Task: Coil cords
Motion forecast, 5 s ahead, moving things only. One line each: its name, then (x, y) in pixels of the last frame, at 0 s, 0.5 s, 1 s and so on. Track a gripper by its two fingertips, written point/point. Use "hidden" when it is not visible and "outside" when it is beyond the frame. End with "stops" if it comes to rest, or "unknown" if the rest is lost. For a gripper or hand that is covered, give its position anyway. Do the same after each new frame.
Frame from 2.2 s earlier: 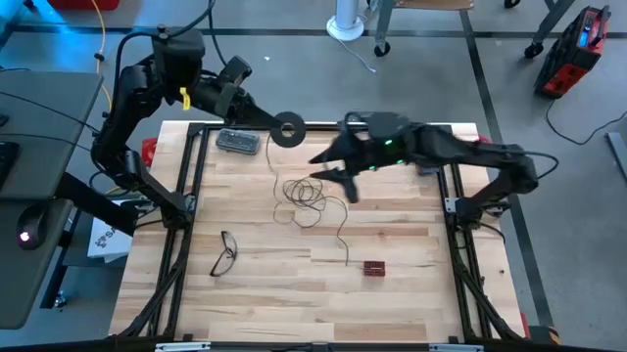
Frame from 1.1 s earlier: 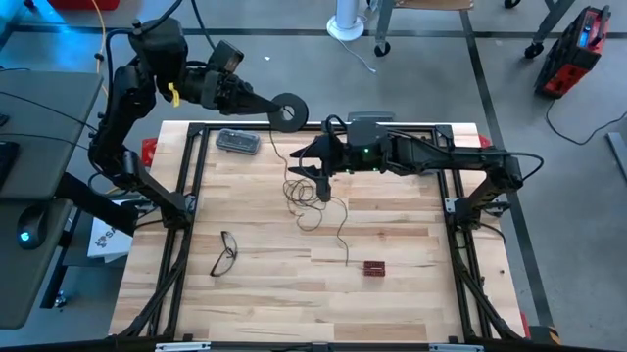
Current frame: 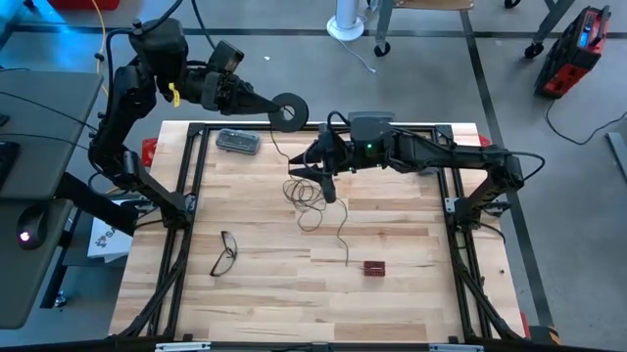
black spool: (288, 112) (288, 112) (288, 112) (285, 121) (281, 128) (277, 136) (280, 130) (281, 110) stops
robot's left gripper: (278, 108)/(278, 108) (278, 108)/(278, 108) (278, 108)/(278, 108) (278, 108)/(278, 108) (270, 136)/(270, 136) (269, 130)/(269, 130) (270, 126)/(270, 126) (270, 102)/(270, 102) stops
robot's right gripper: (290, 172)/(290, 163) (288, 173)/(288, 165) (288, 171)/(288, 167) (306, 170)/(306, 170) (339, 152)/(339, 152) (357, 142)/(357, 142) (342, 153)/(342, 153) (290, 165)/(290, 151) (279, 163)/(281, 149) (282, 159)/(283, 152) (282, 163)/(282, 156)

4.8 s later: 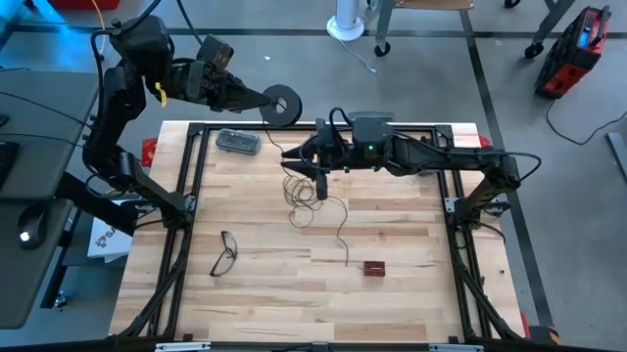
black spool: (281, 106) (281, 105) (280, 104) (276, 105) (267, 122) (268, 114) (271, 101) (273, 93) (273, 93) (273, 94) (273, 98)
robot's left gripper: (270, 101)/(270, 101) (270, 100)/(270, 100) (270, 100)/(270, 100) (265, 93)/(265, 93) (257, 115)/(257, 115) (262, 110)/(262, 110) (262, 88)/(262, 88) (262, 89)/(262, 89) (261, 89)/(261, 89) (262, 87)/(262, 87) (264, 97)/(264, 97)
robot's right gripper: (282, 162)/(282, 155) (282, 166)/(282, 161) (282, 164)/(282, 163) (310, 177)/(310, 177) (340, 182)/(340, 182) (327, 171)/(327, 171) (284, 164)/(287, 150) (278, 165)/(281, 153) (280, 160)/(281, 154) (280, 160)/(280, 159) (299, 170)/(299, 170)

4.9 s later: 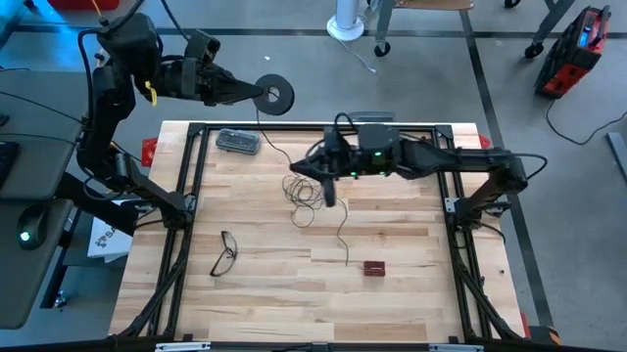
black spool: (273, 95) (269, 110) (288, 166) (332, 184) (343, 151) (343, 151) (338, 107) (315, 81) (307, 88) (279, 123) (275, 119)
robot's left gripper: (263, 91)/(263, 91) (260, 108)/(260, 108) (281, 159)/(281, 159) (324, 176)/(324, 176) (333, 143)/(333, 143) (334, 142)/(334, 142) (324, 99)/(324, 99) (300, 80)/(300, 80) (299, 78)/(299, 78) (243, 146)/(243, 146) (259, 118)/(259, 118)
robot's right gripper: (290, 167)/(290, 167) (336, 169)/(336, 169) (340, 156)/(340, 156) (325, 140)/(325, 140) (325, 145)/(325, 145) (316, 139)/(316, 139) (317, 148)/(317, 148) (318, 142)/(318, 142) (320, 126)/(320, 126) (326, 129)/(327, 118) (325, 135)/(324, 124)

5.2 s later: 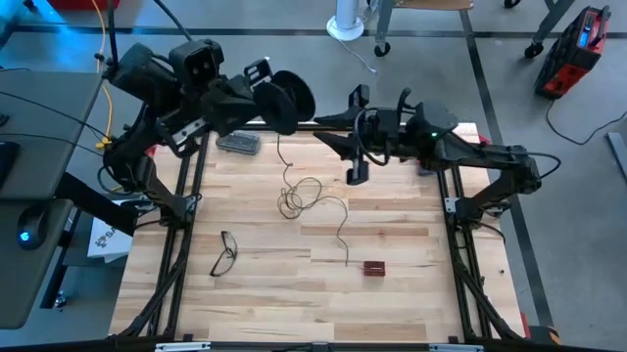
black spool: (284, 102) (301, 82) (305, 75) (307, 77) (307, 74) (298, 62) (283, 77) (275, 133) (307, 161) (336, 162) (338, 144)
robot's left gripper: (268, 107)/(268, 107) (288, 87)/(288, 87) (292, 84)/(292, 84) (292, 84)/(292, 84) (292, 83)/(292, 83) (296, 66)/(296, 66) (256, 70)/(256, 70) (253, 123)/(253, 123) (302, 173)/(302, 173) (330, 154)/(330, 154) (330, 139)/(330, 139)
robot's right gripper: (314, 131)/(315, 120) (296, 150)/(294, 140) (292, 142)/(293, 132) (291, 144)/(292, 133) (291, 140)/(291, 137) (288, 157)/(288, 157) (303, 165)/(303, 165) (324, 141)/(324, 141) (327, 131)/(327, 131) stops

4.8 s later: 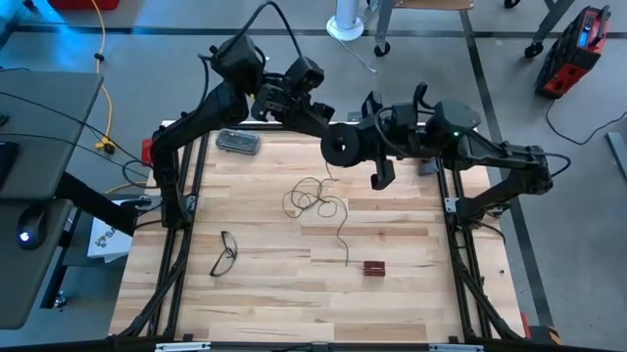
black spool: (341, 145) (334, 143) (325, 131) (319, 110) (309, 88) (281, 84) (270, 77) (272, 70) (287, 73) (290, 74) (284, 73)
thin grey cord: (315, 200) (312, 199) (312, 199) (312, 198) (312, 195) stops
robot's left gripper: (332, 138)/(332, 138) (326, 135)/(326, 135) (309, 124)/(309, 124) (310, 113)/(310, 113) (292, 78)/(292, 78) (265, 80)/(265, 80) (251, 73)/(251, 73) (256, 66)/(256, 66) (274, 73)/(274, 73) stops
robot's right gripper: (331, 134)/(331, 134) (316, 136)/(316, 136) (311, 141)/(311, 141) (304, 143)/(304, 143) (305, 145)/(305, 145) (297, 151)/(296, 149) (292, 146)/(292, 140) (286, 144)/(287, 134) (285, 146)/(286, 134) (285, 143)/(285, 137) (285, 142)/(285, 141)

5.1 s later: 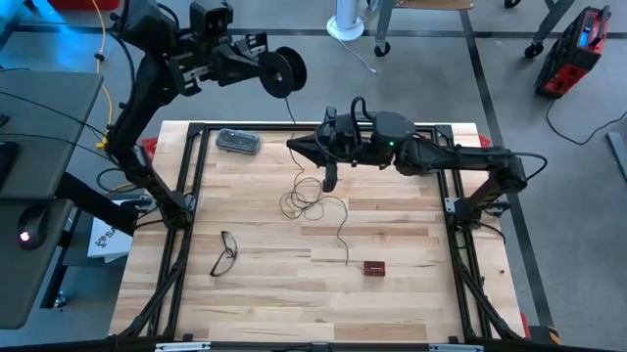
black spool: (282, 72) (284, 86) (305, 117) (326, 148) (336, 160) (330, 144) (324, 126) (319, 103) (290, 82) (271, 78) (290, 90)
robot's left gripper: (269, 71)/(269, 71) (271, 82)/(271, 82) (275, 126)/(275, 126) (309, 164)/(309, 164) (334, 150)/(334, 150) (316, 127)/(316, 127) (306, 123)/(306, 123) (306, 95)/(306, 95) (273, 74)/(273, 74) (248, 73)/(248, 73) (277, 93)/(277, 93)
robot's right gripper: (287, 144)/(287, 144) (319, 163)/(319, 163) (339, 146)/(339, 146) (335, 137)/(335, 137) (321, 150)/(321, 150) (321, 142)/(321, 142) (304, 144)/(304, 144) (305, 144)/(305, 144) (304, 149)/(304, 149) (305, 144)/(306, 133) (311, 144)/(315, 126)

